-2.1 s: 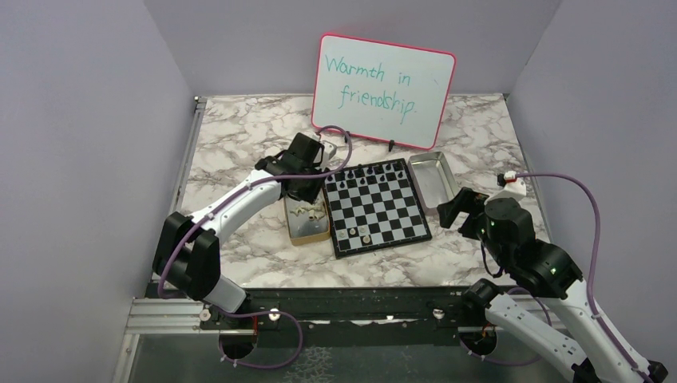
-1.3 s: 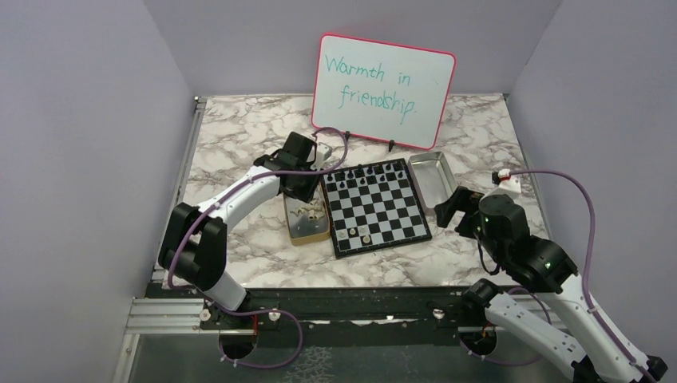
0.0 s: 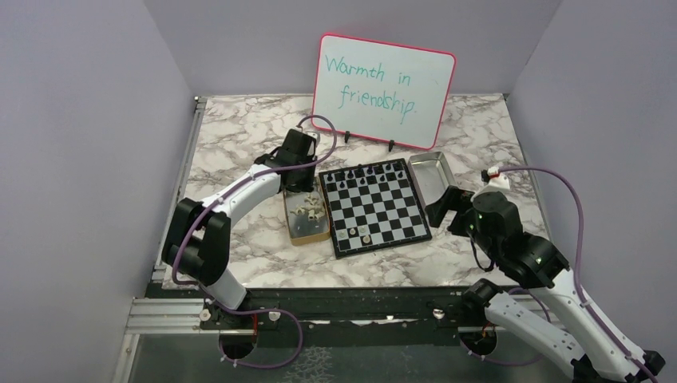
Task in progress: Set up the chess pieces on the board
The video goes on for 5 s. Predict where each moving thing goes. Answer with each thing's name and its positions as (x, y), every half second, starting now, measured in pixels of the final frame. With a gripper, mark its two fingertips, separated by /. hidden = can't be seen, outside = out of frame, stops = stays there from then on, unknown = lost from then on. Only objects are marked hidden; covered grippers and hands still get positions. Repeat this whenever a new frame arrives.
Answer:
cream chess piece: (310, 198) (310, 198) (310, 198) (310, 198) (314, 198) (323, 199) (340, 202) (348, 212) (351, 213) stops
robot's left gripper: (305, 185)/(311, 186) (307, 187)/(311, 188) (306, 190)/(311, 191) (307, 192)/(310, 193) (305, 186)/(308, 187) (326, 196)/(328, 197) (337, 209)/(338, 210) (344, 217)/(345, 218) (348, 220)/(350, 221) (348, 217)/(350, 218) (351, 208)/(354, 209)
robot's right gripper: (428, 207)/(457, 213) (430, 208)/(459, 214) (430, 208)/(459, 214) (430, 209)/(459, 215) (423, 204)/(451, 208) (375, 189)/(391, 188) (349, 195)/(361, 195) (346, 200)/(355, 200) (350, 211)/(355, 211) (354, 212)/(355, 213) (359, 213)/(359, 213)

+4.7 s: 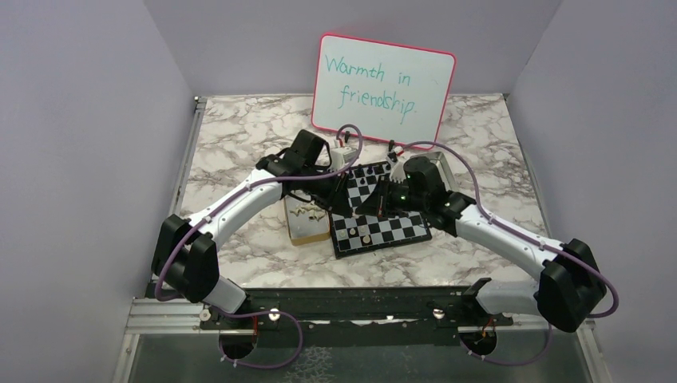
robot's left gripper: (350, 213)/(352, 214) (352, 205)/(354, 206) (360, 202)/(362, 203) (385, 212)/(387, 213) (390, 225)/(393, 227) (387, 227)/(390, 229) (390, 232)/(393, 235) (385, 237)/(387, 239) (388, 228)/(391, 230) (389, 228)/(392, 230) (393, 230)/(395, 232)
robot's right gripper: (357, 212)/(358, 212) (361, 216)/(362, 216) (386, 208)/(407, 211) (431, 205)/(457, 210) (451, 211)/(478, 218) (455, 210)/(482, 217) (455, 210)/(481, 217) (451, 212)/(478, 219) (427, 223)/(449, 229) (406, 217)/(413, 220) (392, 222)/(397, 224)

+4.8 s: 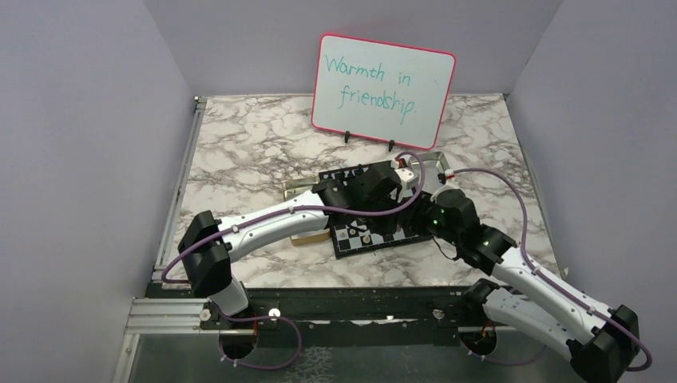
robot's right gripper: (393, 215)/(399, 217) (393, 227)/(399, 229) (410, 216)/(430, 223) (430, 215)/(454, 225) (444, 209)/(467, 218) (449, 211)/(472, 220) (453, 214)/(476, 223) (453, 215)/(476, 224) (454, 215)/(477, 224) (454, 215)/(477, 224) (459, 215)/(484, 223)

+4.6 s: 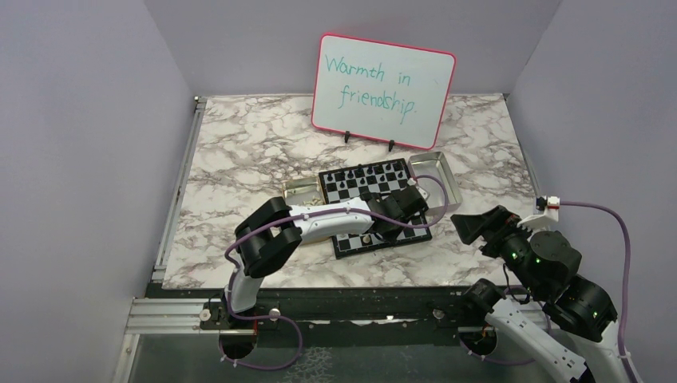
robot's left gripper: (388, 231)/(391, 234) (389, 226)/(397, 233) (365, 183)/(376, 188) (307, 183)/(316, 186) (302, 186)/(310, 190) (305, 197)/(312, 203) (310, 199)/(314, 205) (310, 202)/(313, 208) stops
robot's right gripper: (454, 215)/(477, 224) (463, 213)/(489, 221) (459, 215)/(485, 224) (445, 215)/(472, 223) (440, 214)/(468, 221) (439, 212)/(468, 218) (441, 209)/(470, 214) stops

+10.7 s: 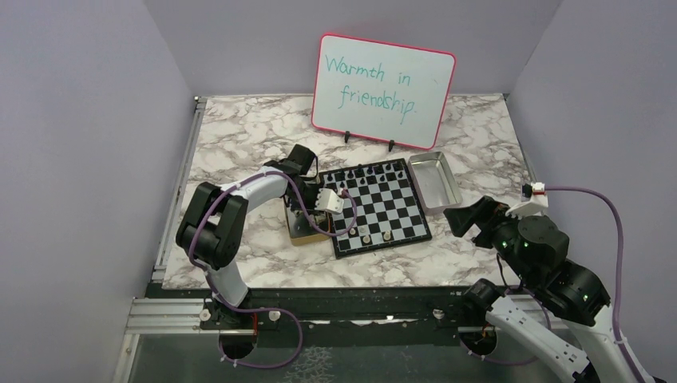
cream chess piece: (311, 213) (311, 213) (313, 203) (329, 190) hidden hidden hidden hidden (350, 199) (375, 212) (382, 226)
robot's left gripper: (313, 203)/(311, 209) (310, 206)/(309, 210) (313, 195)/(313, 199) (328, 188)/(329, 191) (335, 197)/(336, 200) (338, 199)/(339, 202) (339, 197)/(340, 200) (339, 199)/(340, 202) (338, 195)/(342, 206) (332, 186)/(343, 211) (298, 167)/(323, 184)
robot's right gripper: (447, 209)/(474, 216) (448, 210)/(475, 217) (444, 211)/(470, 218) (405, 208)/(416, 209) (363, 198)/(373, 200) (346, 194)/(356, 196) (340, 197)/(347, 198) (341, 199)/(343, 200) (353, 196)/(355, 197) (377, 209)/(380, 208) (382, 226)/(385, 226)

